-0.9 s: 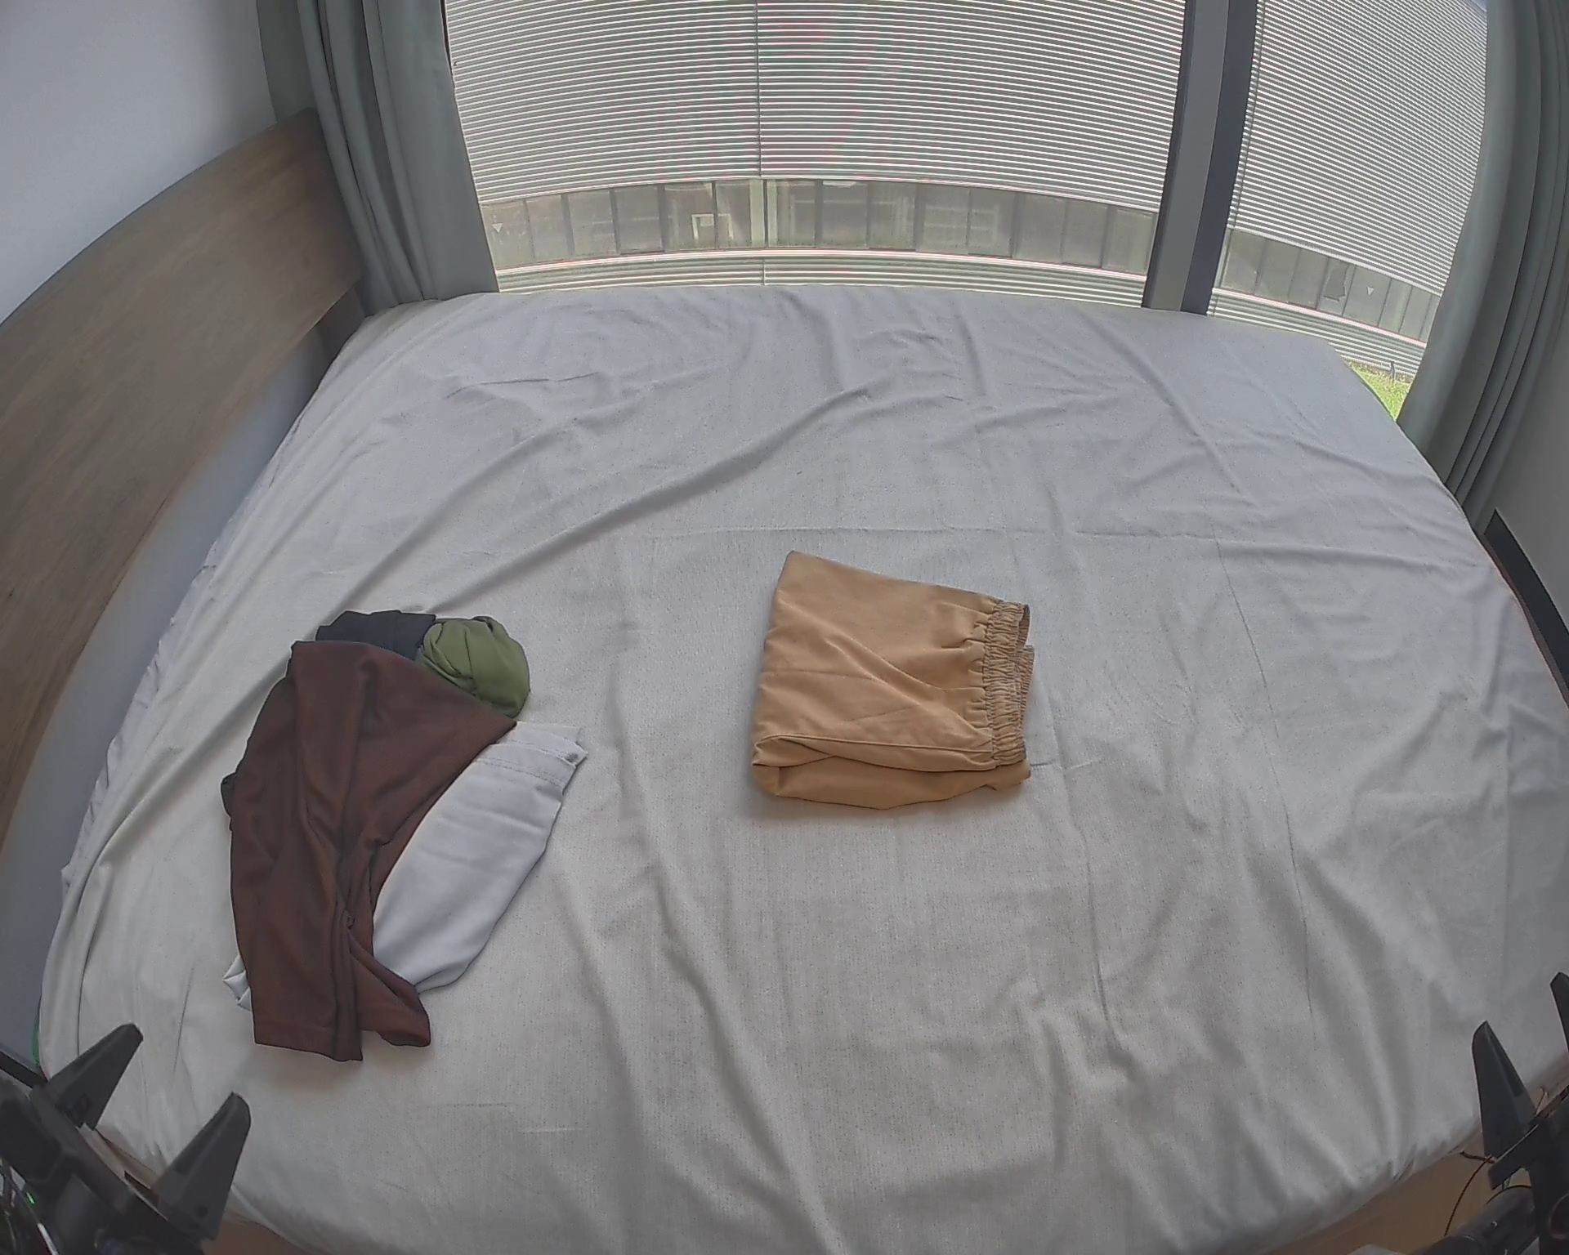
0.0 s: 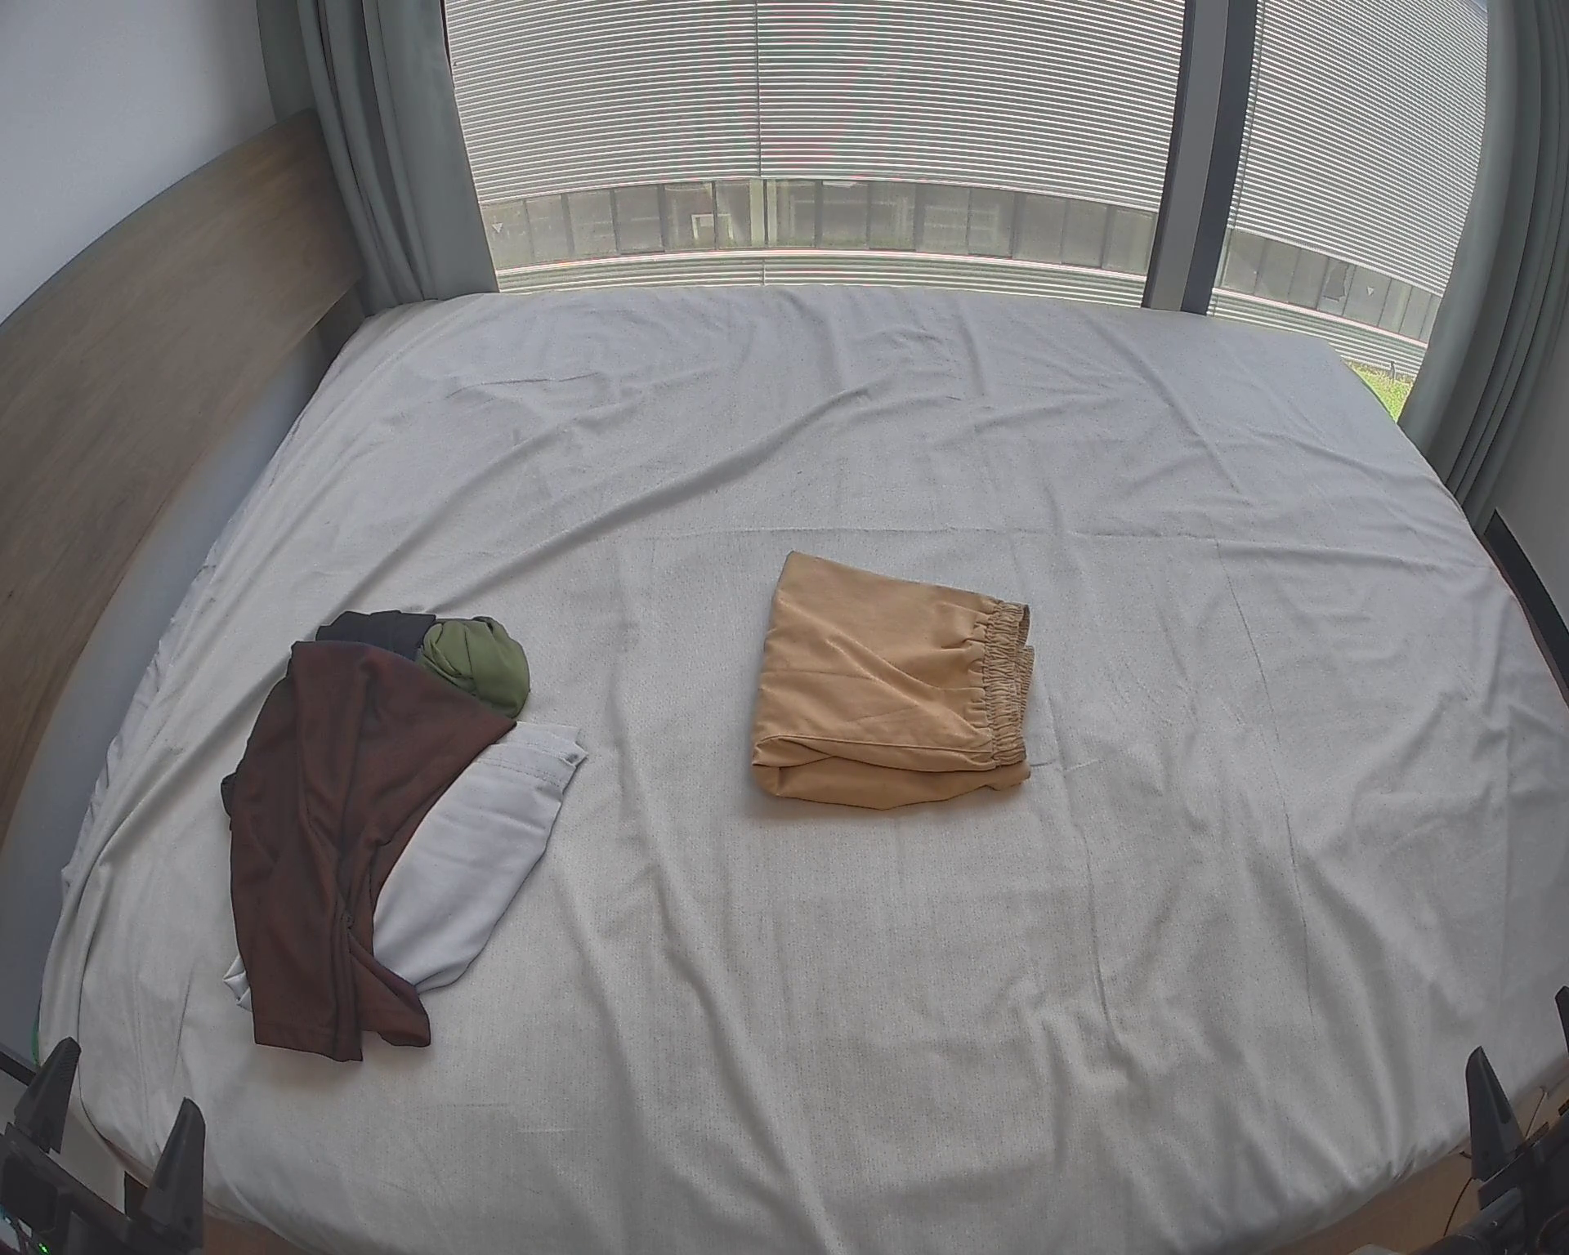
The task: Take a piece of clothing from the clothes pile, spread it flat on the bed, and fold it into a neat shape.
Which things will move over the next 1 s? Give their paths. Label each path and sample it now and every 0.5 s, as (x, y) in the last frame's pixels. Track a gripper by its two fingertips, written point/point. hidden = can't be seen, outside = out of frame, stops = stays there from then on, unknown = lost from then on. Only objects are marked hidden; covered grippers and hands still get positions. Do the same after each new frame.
robot's left gripper: (76, 1040)/(189, 1103) (70, 1038)/(181, 1096) (114, 1054)/(228, 1147)

